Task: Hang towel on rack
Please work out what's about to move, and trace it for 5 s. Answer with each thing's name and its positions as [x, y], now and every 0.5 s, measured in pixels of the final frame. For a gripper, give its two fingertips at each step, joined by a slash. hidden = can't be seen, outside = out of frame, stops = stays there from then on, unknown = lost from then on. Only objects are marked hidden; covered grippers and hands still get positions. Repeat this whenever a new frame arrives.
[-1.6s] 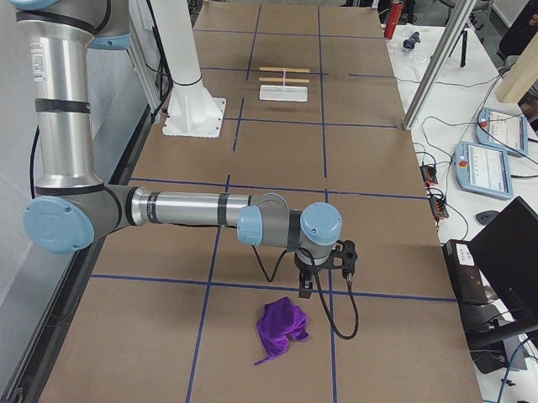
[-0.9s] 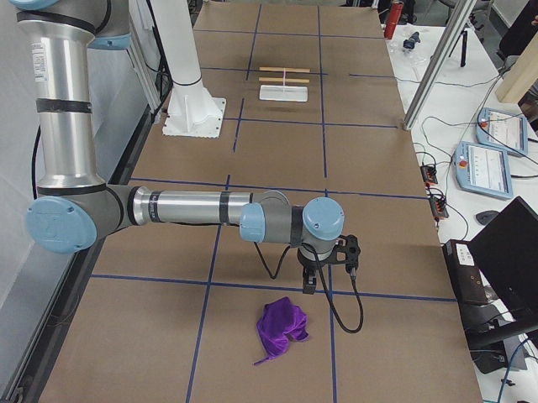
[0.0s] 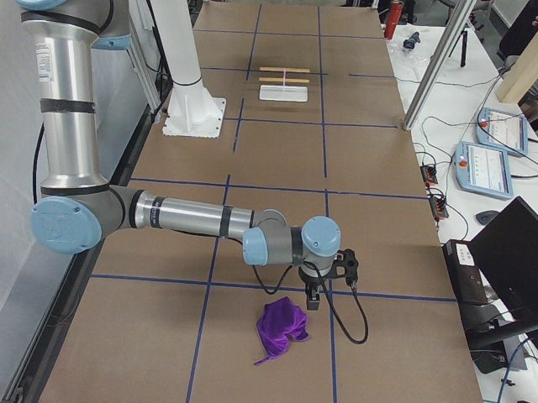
purple towel: [282, 327] [280, 330] [277, 334] [302, 298] [326, 260] [351, 220] [363, 146] [353, 99] [329, 69] [315, 54] [310, 49]
robot's left gripper: outside outside outside outside outside outside outside [335, 1]/[338, 2] [331, 24]/[337, 19] [329, 32]/[338, 25] [324, 39]/[335, 31]
robot's right gripper: [303, 291]/[306, 321] [291, 306]/[295, 335] [281, 311]/[284, 339] [283, 319]/[284, 328] [306, 289]/[306, 293] [355, 206]/[356, 210] [374, 124]/[374, 127] [356, 81]/[356, 84] [329, 54]/[329, 58] [309, 44]/[309, 47] [301, 39]/[301, 42]

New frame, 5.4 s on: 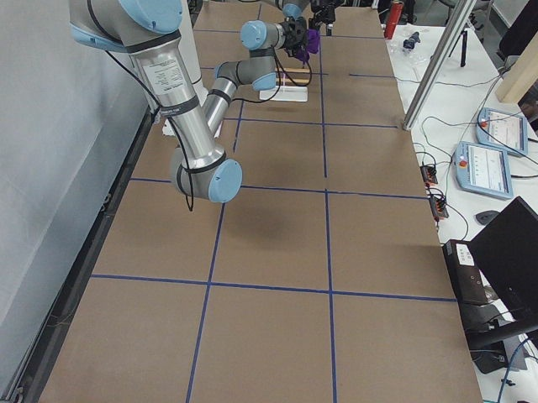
purple towel: [306, 45] [306, 44] [307, 44] [306, 45] [305, 48] [303, 52] [303, 55] [304, 56] [305, 58] [294, 62] [283, 67]
robot's left gripper: [315, 44]/[327, 38] [304, 50]/[316, 44] [299, 52]/[311, 47] [301, 54]/[307, 52] [305, 52]/[305, 52] [305, 51]/[305, 51] [307, 48]/[308, 48] [311, 44]/[312, 44] [312, 45]/[312, 45] [300, 48]/[300, 48] [294, 46]/[294, 46]
robot's right gripper: [302, 37]/[302, 40] [302, 36]/[303, 39] [302, 35]/[303, 39] [303, 35]/[303, 39] [303, 35]/[303, 39] [302, 27]/[303, 43] [299, 23]/[301, 49] [302, 45]/[304, 71] [318, 82]/[319, 108] [327, 115]/[329, 139] [327, 140]/[330, 162]

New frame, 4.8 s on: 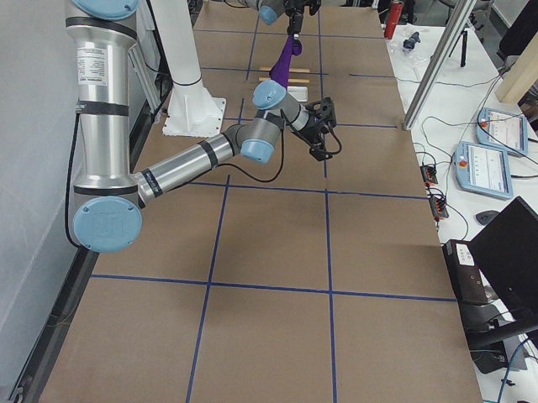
purple towel: [283, 65] [282, 68] [282, 73] [285, 80] [287, 80] [287, 74] [287, 72] [287, 74] [287, 77] [287, 80] [287, 81]
robot's left gripper: [295, 48]/[295, 48] [292, 44]/[292, 44] [295, 50]/[295, 49] [295, 66]/[295, 66] [295, 58]/[295, 58] [295, 48]/[295, 48] [295, 46]/[294, 46] [296, 48]/[295, 49] [297, 43]/[291, 50] [300, 29]/[294, 38] [312, 8]/[305, 19]
robot's right gripper: [327, 133]/[330, 156] [326, 146]/[329, 169] [319, 160]/[322, 183] [312, 178]/[316, 201] [305, 194]/[310, 216] [302, 194]/[307, 217] [302, 195]/[307, 218] [302, 194]/[307, 218] [302, 203]/[306, 227] [303, 224]/[306, 247] [304, 235]/[306, 259]

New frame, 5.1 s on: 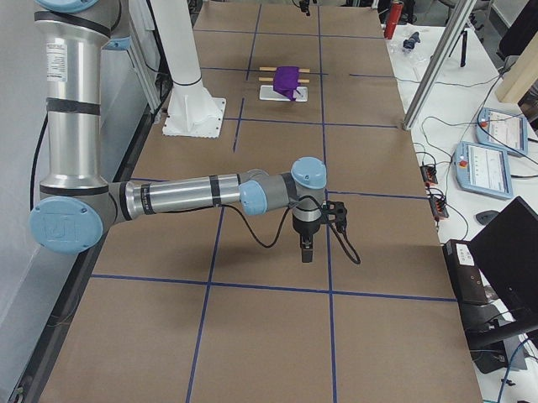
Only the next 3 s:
robot's left gripper: [313, 6]/[307, 17] outside/[313, 1] outside stops
robot's right gripper: [304, 236]/[306, 260] [301, 246]/[303, 274] [296, 255]/[297, 284] [289, 260]/[286, 290] [287, 252]/[283, 282] stops

